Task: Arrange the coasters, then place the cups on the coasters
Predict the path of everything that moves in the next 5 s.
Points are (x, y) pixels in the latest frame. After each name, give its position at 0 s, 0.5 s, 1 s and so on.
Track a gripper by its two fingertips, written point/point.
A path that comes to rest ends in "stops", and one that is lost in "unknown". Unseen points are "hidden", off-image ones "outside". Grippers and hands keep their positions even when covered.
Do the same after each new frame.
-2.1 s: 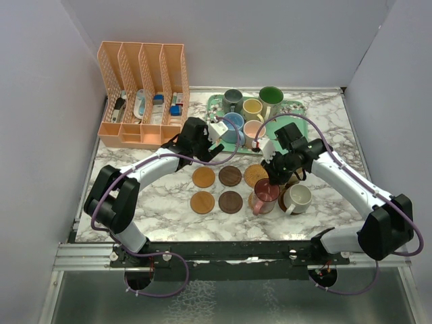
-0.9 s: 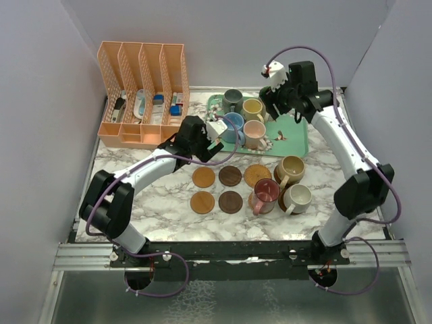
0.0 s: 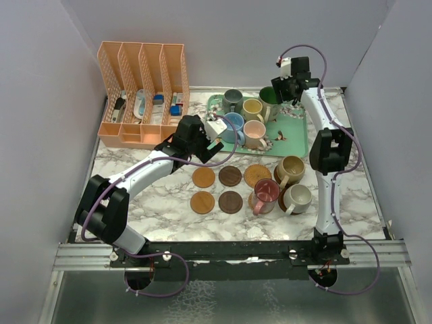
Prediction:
mug with green interior: (271, 103) (272, 105) (275, 118) (278, 127) (278, 130) (279, 130) (280, 132) (295, 126) (288, 126) (273, 144) (264, 159)
robot's right gripper: (277, 100)/(289, 95) (278, 103)/(286, 101) (281, 115)/(288, 113) (285, 130)/(295, 127) (284, 120)/(295, 113) (281, 120)/(285, 116) (287, 120)/(288, 119) (301, 115)/(301, 114) (296, 111)/(297, 110) (280, 132)/(281, 131) (269, 149)/(270, 148)

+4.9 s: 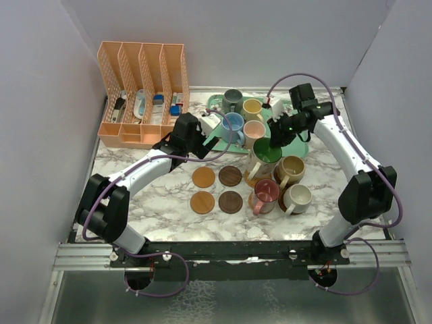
mug with green interior: (264, 158) (263, 162) (261, 165) (261, 168) stops
robot's right gripper: (271, 145)/(272, 144) (270, 156)/(271, 155) (269, 154)/(270, 153) (269, 157)/(270, 156) (266, 158)/(268, 157) (266, 159)/(267, 157) (266, 158)/(267, 157) (265, 158)/(268, 156) (262, 150)/(272, 140) (257, 116)/(268, 105) (249, 109)/(261, 100)

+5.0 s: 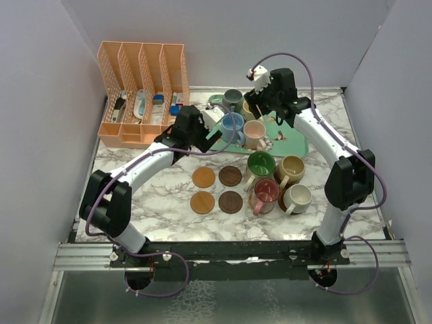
blue mug: (233, 128) (233, 128) (233, 128) (233, 128) (229, 128) (226, 128) (226, 129) (227, 132) (227, 135) (227, 133) (225, 152)
robot's left gripper: (193, 123)/(210, 140) (208, 123)/(226, 133) (217, 117)/(231, 122) (218, 121)/(227, 125) (216, 119)/(221, 121) (211, 118)/(220, 121) (214, 120)/(220, 122) (218, 121)/(220, 122) (220, 124)/(221, 125) (220, 120)/(221, 121) (220, 139)/(221, 140)
robot's right gripper: (249, 109)/(261, 100) (249, 118)/(261, 110) (261, 115)/(274, 108) (266, 114)/(279, 108) (266, 116)/(278, 110) (268, 116)/(279, 110) (267, 116)/(279, 110) (267, 117)/(278, 111) (270, 115)/(282, 109) (276, 109)/(288, 104) (277, 109)/(289, 104)

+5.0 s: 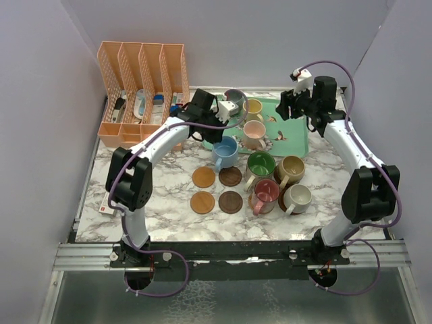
blue mug: (225, 153) (229, 164) (230, 165) (232, 169) stops
robot's left gripper: (220, 139)/(222, 140) (225, 149)/(226, 151) (226, 151)/(227, 153) (228, 154)/(229, 156) (226, 157)/(228, 158) (227, 157)/(228, 158) (227, 156)/(230, 159) (227, 149)/(232, 157) (221, 135)/(230, 146) stops
robot's right gripper: (277, 109)/(289, 104) (276, 110)/(288, 105) (276, 111)/(288, 105) (276, 111)/(287, 105) (276, 111)/(288, 105) (276, 111)/(288, 105) (276, 112)/(287, 106) (272, 118)/(282, 112) (267, 123)/(276, 117) (258, 129)/(265, 124) (252, 130)/(257, 126)

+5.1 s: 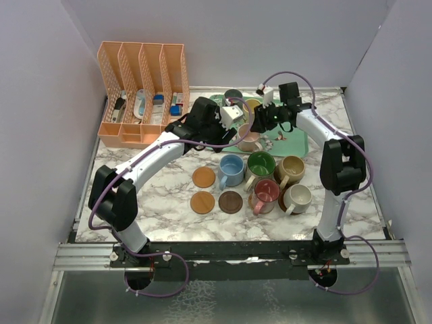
pale pink mug: (249, 138) (246, 138) (247, 138) (250, 126) (250, 122) (254, 119) (275, 119) (286, 122) (284, 126) stops
robot's left gripper: (219, 133)/(228, 145) (218, 133)/(227, 144) (218, 133)/(227, 144) (218, 134)/(226, 146) (210, 128)/(221, 138) (211, 117)/(222, 126) (210, 121)/(222, 130) stops
robot's right gripper: (250, 130)/(255, 127) (249, 126)/(253, 123) (249, 132)/(252, 130) (255, 119)/(256, 118) (257, 112)/(258, 111) (258, 115)/(259, 114) (292, 109)/(293, 109) (296, 118)/(297, 118) (293, 122)/(296, 123) (290, 122)/(297, 122) (288, 111)/(301, 105)

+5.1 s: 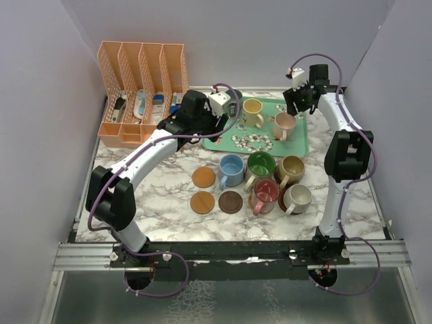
pale pink mug: (284, 126) (284, 126) (283, 126) (281, 122) (279, 115) (258, 143) (241, 171) (234, 195) stops
robot's left gripper: (211, 123)/(223, 132) (211, 124)/(223, 133) (211, 124)/(223, 133) (211, 123)/(223, 133) (192, 113)/(211, 126) (178, 106)/(199, 117) (172, 105)/(194, 115) (169, 105)/(191, 115) (174, 115)/(195, 127) stops
robot's right gripper: (288, 112)/(299, 106) (286, 117)/(293, 110) (283, 119)/(285, 117) (285, 115)/(286, 114) (289, 101)/(290, 101) (267, 129)/(268, 128) (245, 162)/(246, 161) (237, 183)/(238, 182) stops

